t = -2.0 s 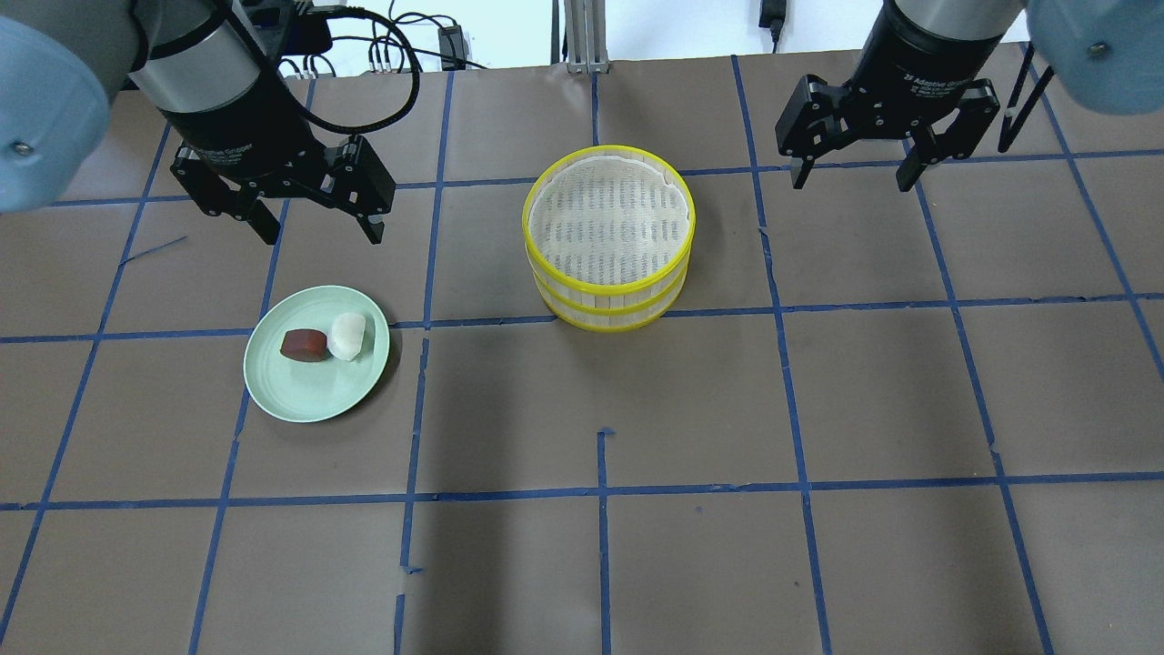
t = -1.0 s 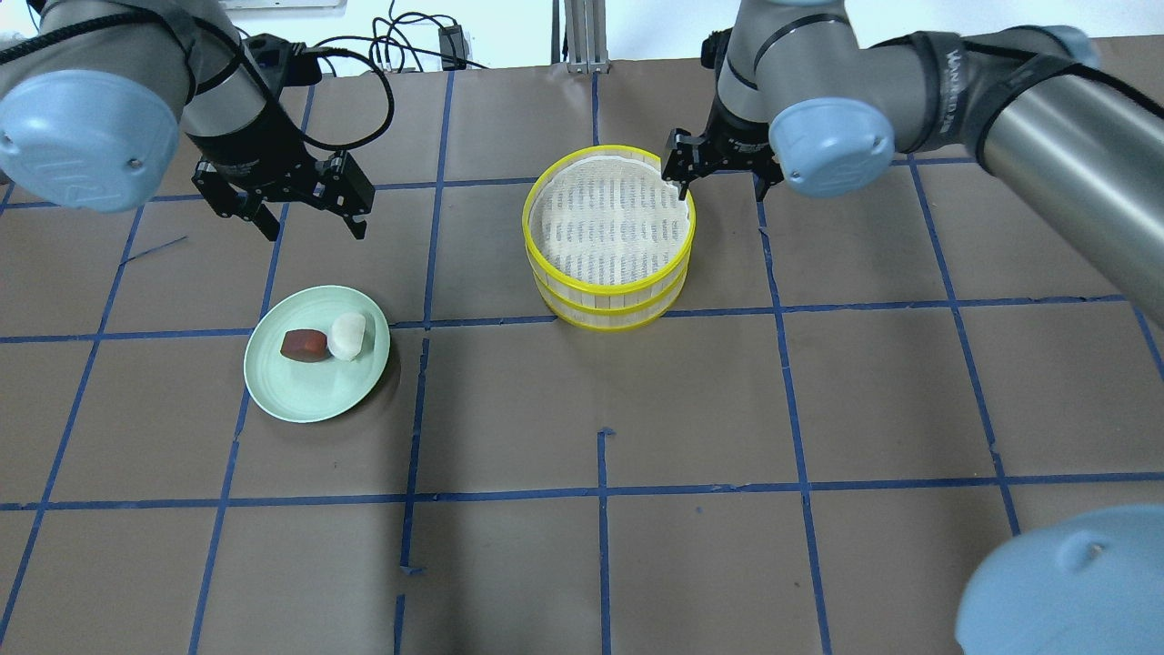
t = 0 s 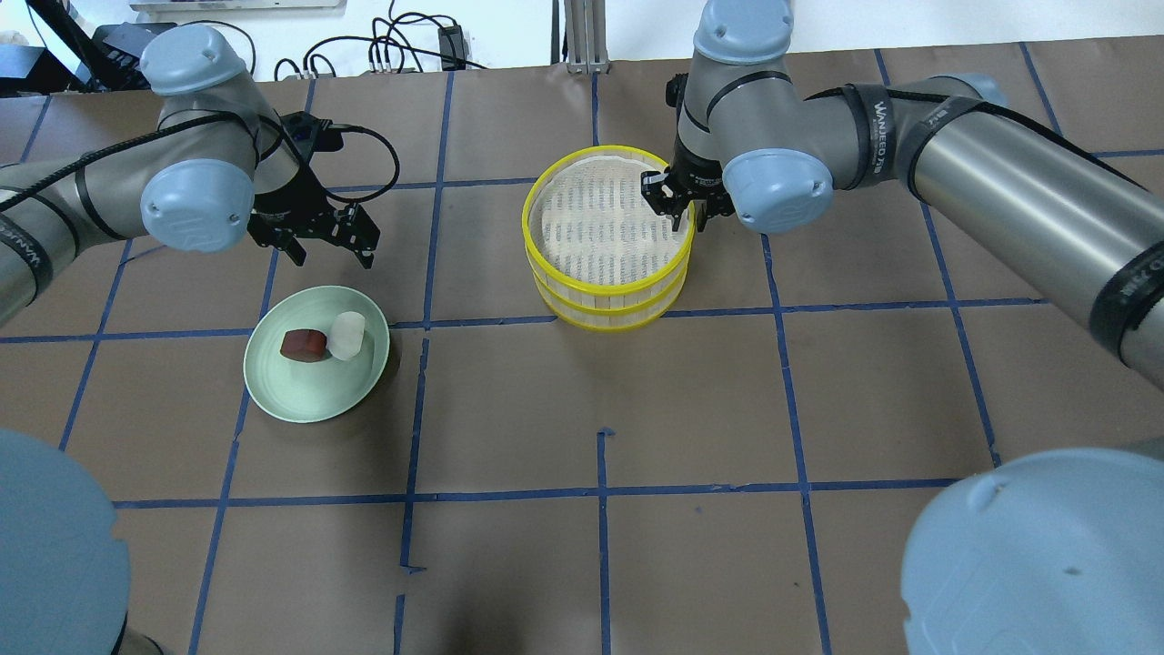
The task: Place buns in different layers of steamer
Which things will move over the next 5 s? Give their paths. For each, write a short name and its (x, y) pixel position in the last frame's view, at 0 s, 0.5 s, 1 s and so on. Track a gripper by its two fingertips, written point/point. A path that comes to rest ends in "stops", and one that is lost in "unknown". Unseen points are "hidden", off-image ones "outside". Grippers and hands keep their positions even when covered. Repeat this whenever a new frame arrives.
yellow-rimmed steamer layer: (609, 227) (604, 226) (624, 218) (647, 210) (724, 195) (773, 190) (792, 191) (811, 192) (770, 200) (693, 210) (616, 221)
white bun: (347, 335) (347, 335) (347, 336) (347, 338) (391, 285) (444, 257) (492, 254) (541, 252) hidden hidden hidden
robot's left gripper: (305, 261)/(367, 263) (320, 294)/(375, 296) (334, 332)/(381, 332) (342, 329)/(359, 329) (383, 263)/(388, 262) (545, 229)/(548, 228) (572, 242)/(593, 233) (552, 235)/(600, 215) (388, 249)/(443, 242) (262, 315)/(313, 315) (279, 347)/(324, 347)
robot's right gripper: (672, 223)/(700, 224) (684, 221)/(690, 221) (696, 209)/(703, 209) (740, 194)/(747, 194) (834, 176)/(842, 175) (911, 183)/(919, 183) (926, 188)/(933, 188) (924, 183)/(931, 183) (836, 186)/(843, 186) (719, 206)/(726, 206) (693, 222)/(699, 222)

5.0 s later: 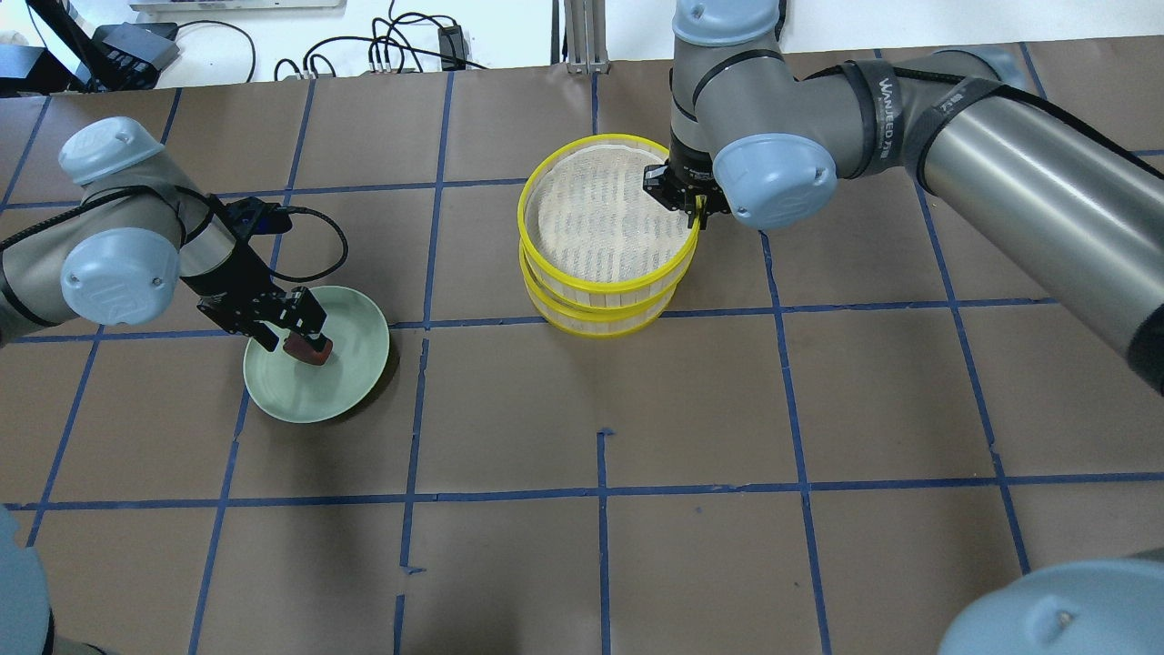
brown bun: (307, 346) (315, 347) (318, 326) (324, 290) (330, 285) (335, 281) (335, 277) (335, 274) (335, 273) (333, 271) (392, 251)
robot's left gripper: (280, 349)/(324, 348) (300, 356)/(319, 356) (301, 335)/(303, 335) (314, 287)/(315, 287) (324, 282)/(324, 282) (324, 282)/(324, 282) (322, 279)/(322, 279) (322, 277)/(322, 277) (322, 276)/(322, 276) (321, 273)/(321, 273) (354, 252)/(354, 252)
robot's right gripper: (692, 222)/(699, 223) (697, 225)/(703, 226) (693, 222)/(700, 222) (689, 218)/(695, 219) (678, 223)/(684, 223) (676, 226)/(683, 227) (676, 228)/(683, 229) (675, 231)/(681, 231) (677, 239)/(683, 239) (674, 242)/(685, 243) (660, 222)/(725, 226)

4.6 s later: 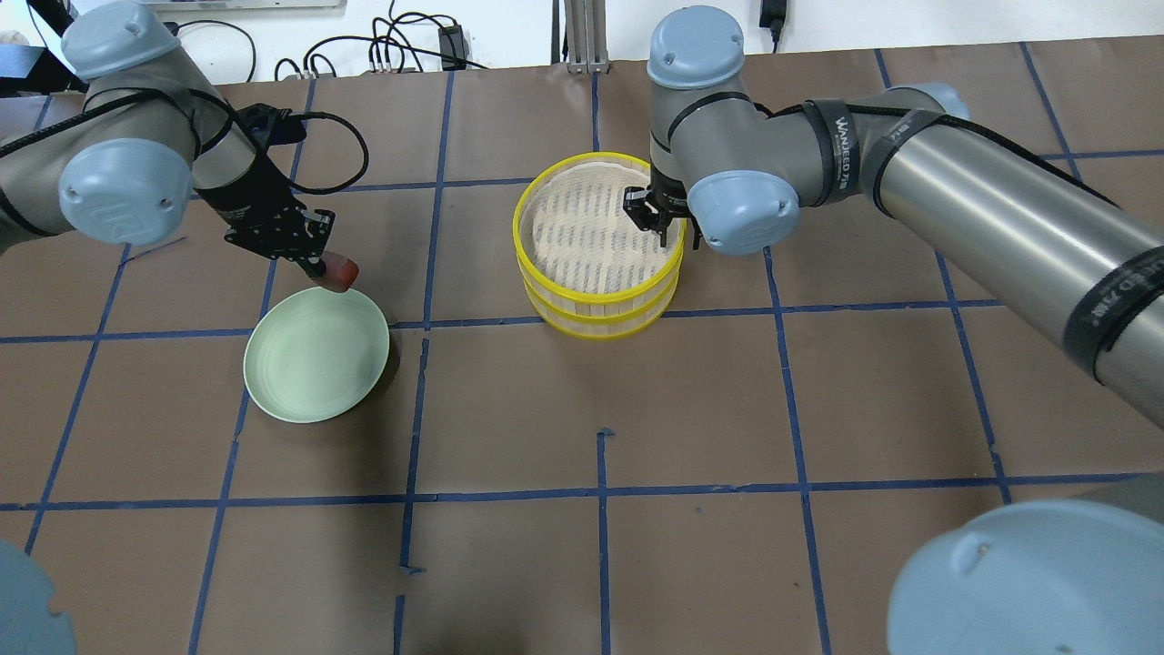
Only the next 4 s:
brown bun: (333, 271) (414, 243) (496, 215) (583, 219) (605, 228) (598, 209) stops
robot's left gripper: (320, 272)/(321, 272) (383, 236)/(384, 235) (518, 196)/(519, 196) (587, 207)/(589, 206) (549, 194)/(598, 178) (328, 187)/(414, 169) (261, 231)/(355, 224) (309, 246)/(398, 237) (319, 252)/(408, 244)
robot's right gripper: (666, 239)/(693, 241) (673, 212)/(746, 216) (771, 182)/(862, 192) (790, 186)/(884, 195) (792, 185)/(886, 194) (792, 184)/(886, 192) (790, 174)/(884, 181) (786, 139)/(880, 145) (776, 152)/(869, 157)

